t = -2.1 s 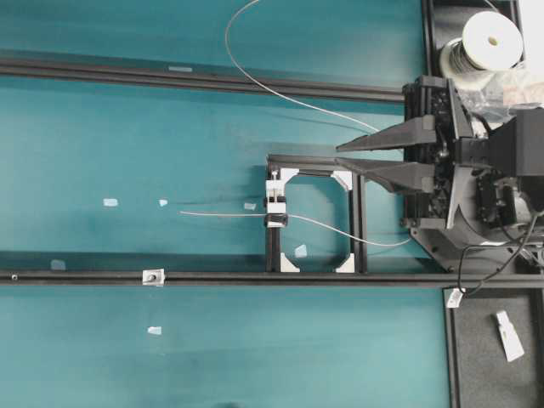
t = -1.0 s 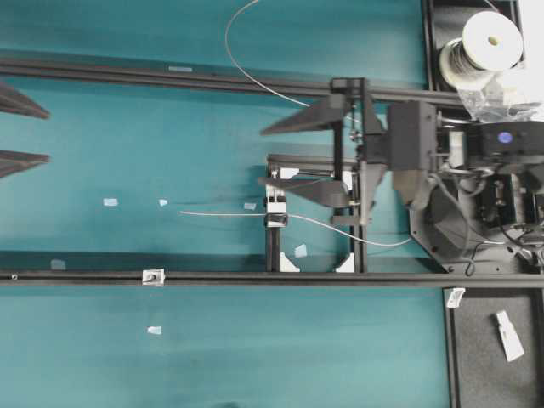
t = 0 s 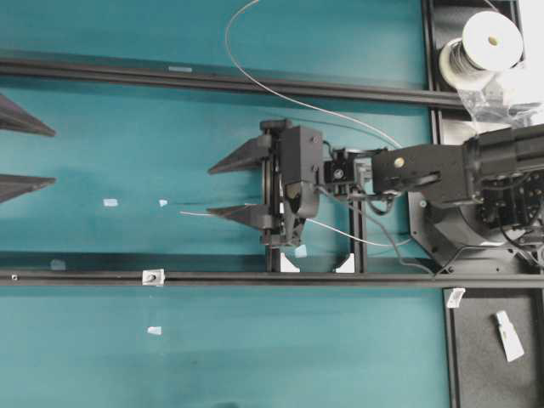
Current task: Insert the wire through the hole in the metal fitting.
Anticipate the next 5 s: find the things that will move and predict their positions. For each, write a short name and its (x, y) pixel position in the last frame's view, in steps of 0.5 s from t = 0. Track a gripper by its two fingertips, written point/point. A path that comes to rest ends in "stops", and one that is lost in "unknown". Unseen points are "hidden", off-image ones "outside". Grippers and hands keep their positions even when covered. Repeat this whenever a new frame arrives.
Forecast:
thin white wire: (316, 153) (316, 153) (316, 153) (316, 153) (316, 153) (315, 152) (313, 151) (314, 149) (317, 149) (321, 153) (326, 162)
robot's left gripper: (59, 144)/(59, 181) (81, 163)/(81, 198) (94, 168)/(94, 203) (97, 173)/(95, 207) (98, 175)/(97, 210) (98, 175)/(97, 210) (98, 175)/(97, 210) (99, 175)/(97, 210) (102, 175)/(100, 209) (104, 174)/(102, 209) (103, 187)/(100, 222)
robot's right gripper: (214, 213)/(217, 170) (211, 225)/(214, 184) (214, 239)/(216, 200) (213, 237)/(215, 203) (212, 230)/(215, 200) (213, 214)/(213, 213) (207, 206)/(208, 205) (214, 198)/(214, 197) (229, 194)/(229, 192) (241, 193)/(241, 192) (257, 227)/(257, 226)

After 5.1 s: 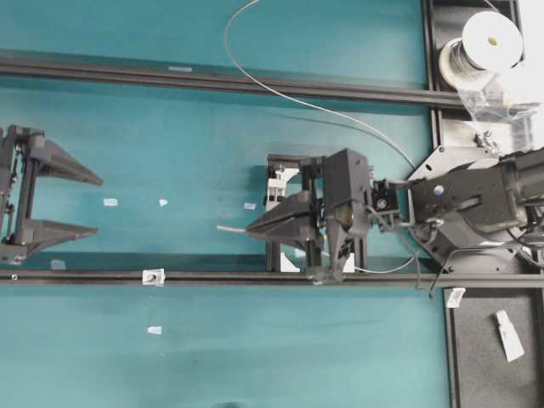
thin white wire: (326, 164) (323, 172) (322, 176) (321, 177) (321, 178) (320, 179) (319, 180) (318, 180) (315, 178) stops
robot's left gripper: (103, 192)/(100, 227) (101, 216)/(96, 250) (112, 228)/(106, 261) (110, 261)/(104, 287) (109, 265)/(102, 292) (121, 272)/(115, 297) (119, 278)/(116, 290) stops
robot's right gripper: (255, 232)/(255, 230) (239, 259)/(239, 257) (234, 273)/(234, 271) (233, 278)/(233, 276) (230, 280)/(230, 279) (225, 284)/(226, 283) (223, 287)/(224, 285) (219, 287)/(219, 285) (211, 283)/(211, 281) (206, 279)/(207, 278) (201, 280)/(201, 279)

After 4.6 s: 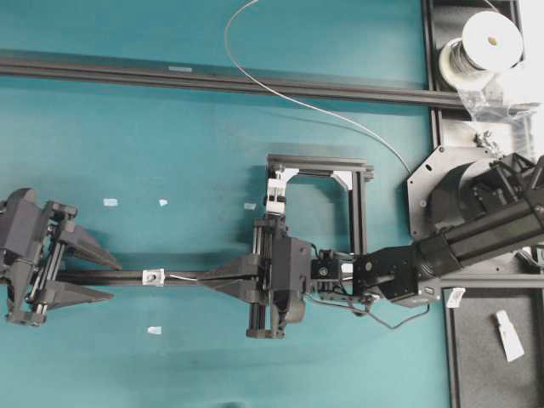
thin white wire: (312, 178) (310, 178) (310, 178) (308, 178) (305, 178) (302, 178) stops
robot's left gripper: (118, 277)/(115, 290) (118, 277)/(115, 290) (118, 277)/(115, 290) (118, 278)/(115, 290) (119, 278)/(115, 290) (115, 277)/(111, 290) (124, 271)/(121, 284) (141, 272)/(138, 285) (149, 274)/(147, 286) (141, 273)/(139, 284) (147, 275)/(145, 286)
robot's right gripper: (205, 281)/(205, 280) (200, 280)/(200, 279) (199, 285)/(199, 283) (195, 280)/(196, 278) (187, 279)/(187, 278) (177, 279)/(177, 277) (171, 279)/(172, 278) stops

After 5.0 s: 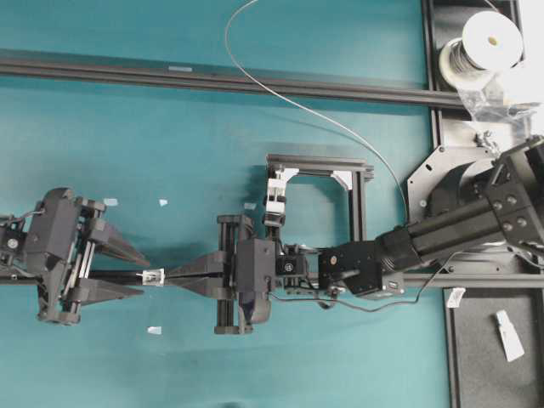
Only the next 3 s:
thin white wire: (299, 178) (299, 178) (299, 178) (294, 179) (288, 180) (271, 184) (251, 188)
robot's left gripper: (147, 275)/(145, 287) (146, 284)/(146, 284) (146, 284)/(146, 284) (145, 285)/(145, 285) (131, 285)/(131, 285) (87, 287)/(87, 287) (52, 282)/(52, 282)
robot's right gripper: (171, 280)/(171, 278) (171, 280)/(171, 278) (173, 281)/(173, 280) (171, 310)/(175, 257) (178, 313)/(181, 260) stops

